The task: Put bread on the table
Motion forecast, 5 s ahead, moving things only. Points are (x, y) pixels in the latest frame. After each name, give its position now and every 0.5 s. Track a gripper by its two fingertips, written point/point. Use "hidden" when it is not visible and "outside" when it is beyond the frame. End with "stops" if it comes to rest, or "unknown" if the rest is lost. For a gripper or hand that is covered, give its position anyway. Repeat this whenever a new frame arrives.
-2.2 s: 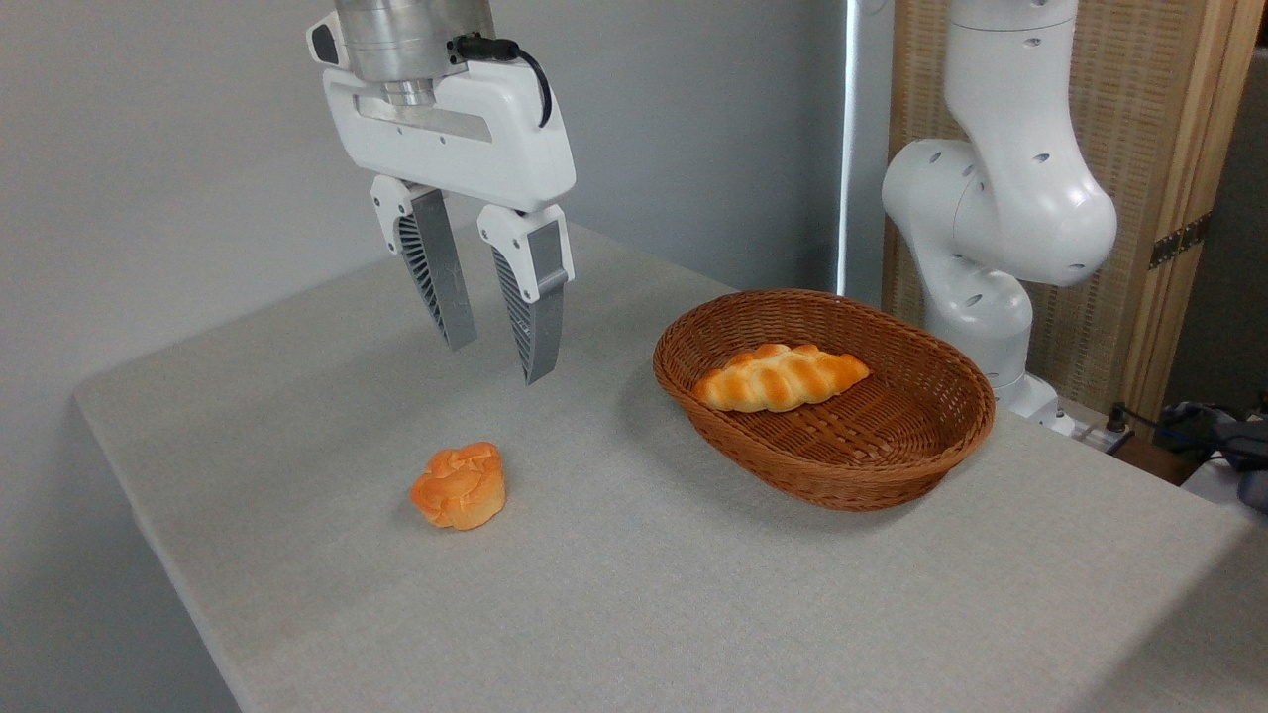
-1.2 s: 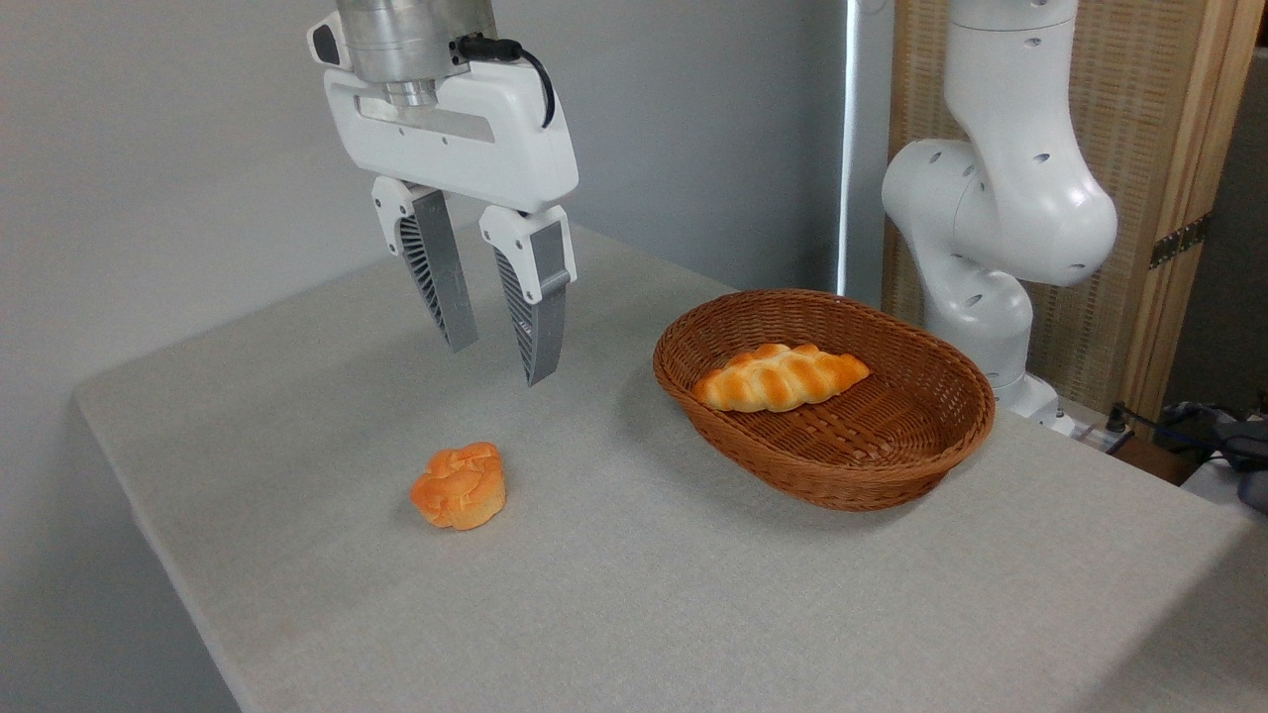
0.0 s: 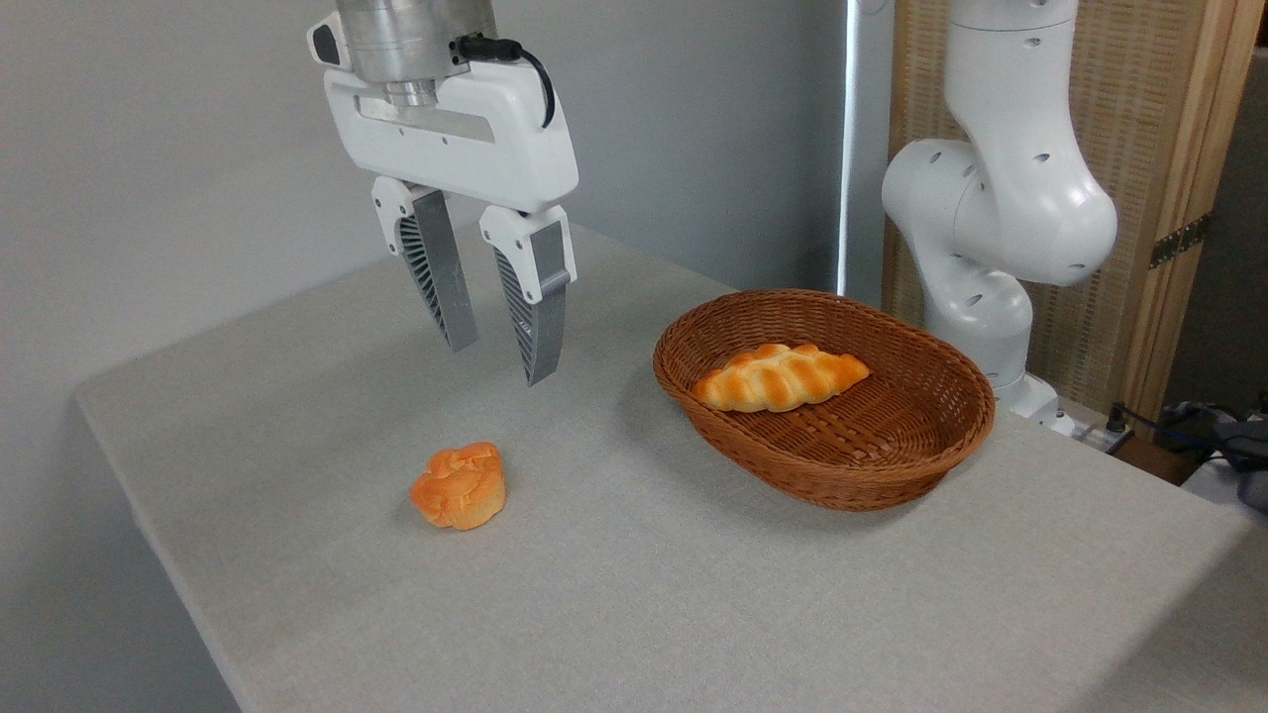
robot gripper: (464, 345)/(541, 378) (502, 323)/(574, 356) (540, 301)/(607, 334) (588, 282)/(648, 316) (672, 277)/(716, 312) (739, 283)/(765, 321) (764, 309)/(785, 352) (773, 331)/(792, 375) (776, 349)/(795, 394) (772, 357)/(790, 402) (771, 361)/(788, 403)

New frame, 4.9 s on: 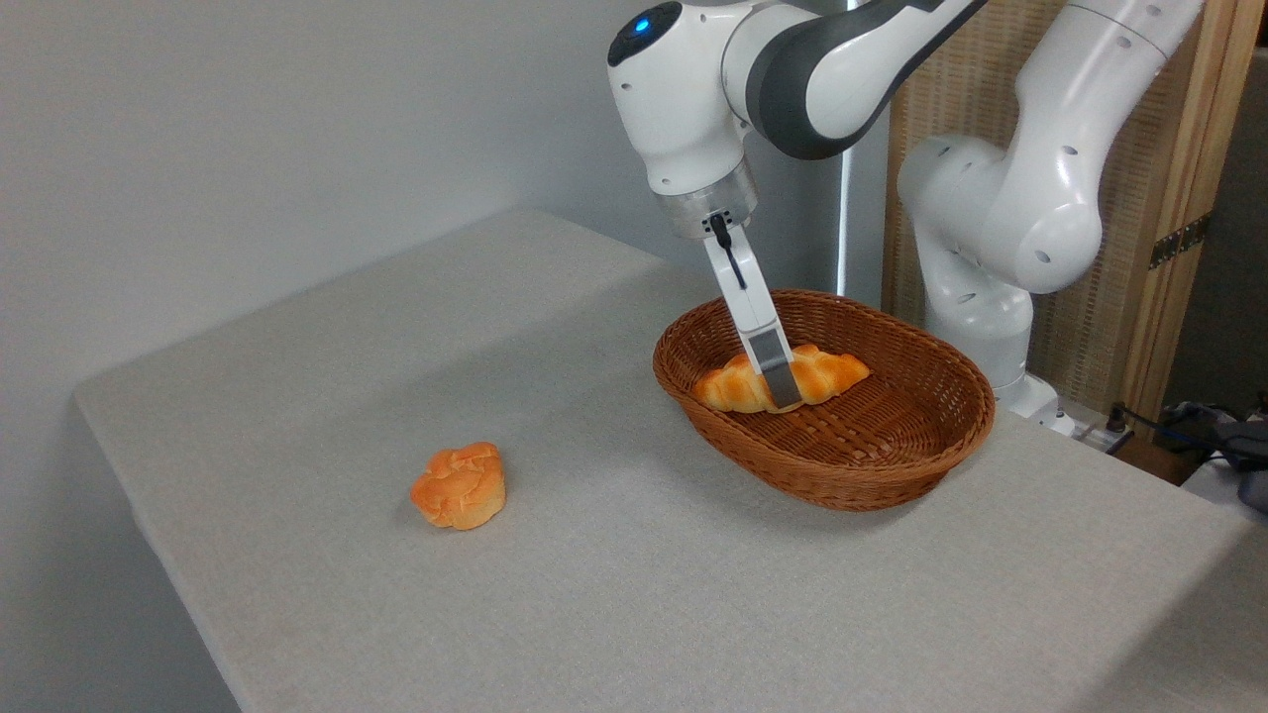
long braided bread loaf: (781, 378) (781, 378) (781, 378) (781, 369) (783, 333) (695, 313) (602, 395) (564, 478) (541, 555) (536, 570) (534, 574)
robot gripper: (771, 360)/(789, 404) (772, 364)/(787, 400) (773, 367)/(787, 397) (775, 361)/(787, 386) (775, 325)/(787, 347) (692, 307)/(706, 327) (596, 385)/(618, 408) (558, 464)/(587, 491) (536, 536)/(570, 567) (531, 551)/(567, 584) (526, 548)/(567, 585)

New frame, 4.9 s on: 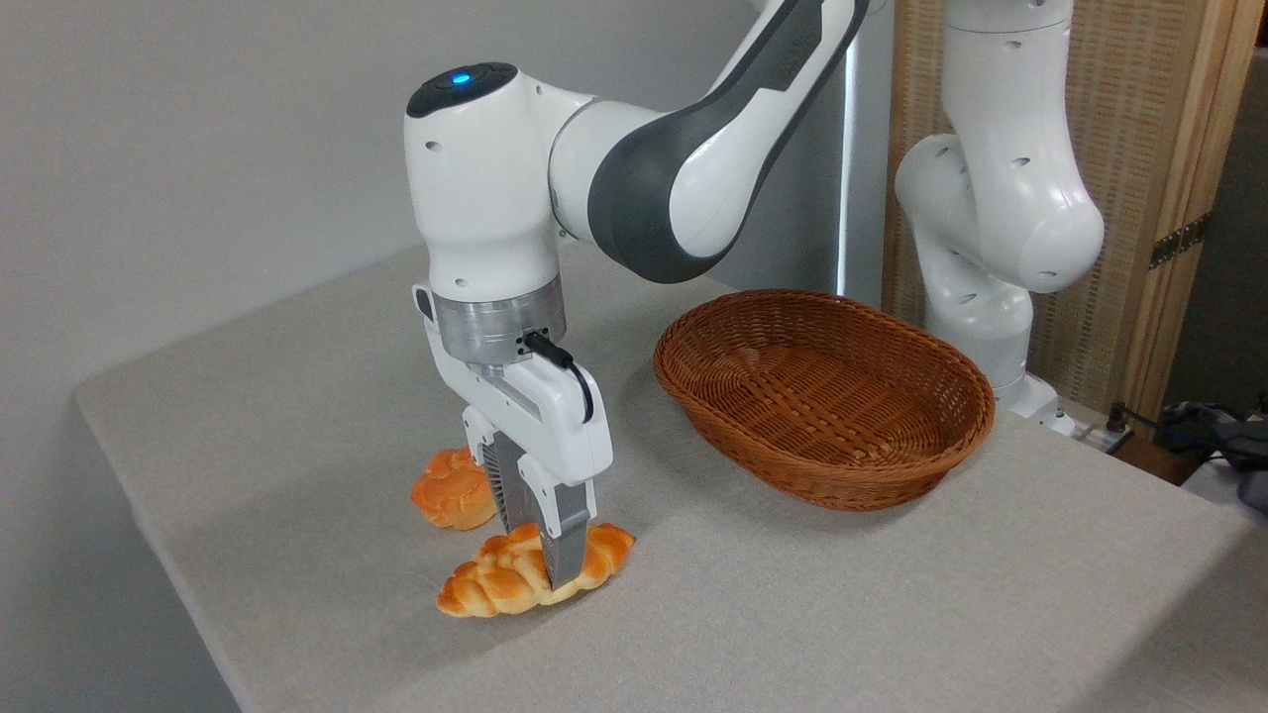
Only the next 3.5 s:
robot gripper: (529, 551)/(567, 584) (513, 539)/(571, 590) (499, 480)/(568, 526) (486, 421)/(566, 462) (474, 381)/(558, 419) (465, 370)/(544, 408) (465, 369)/(542, 408) (472, 362)/(537, 408)

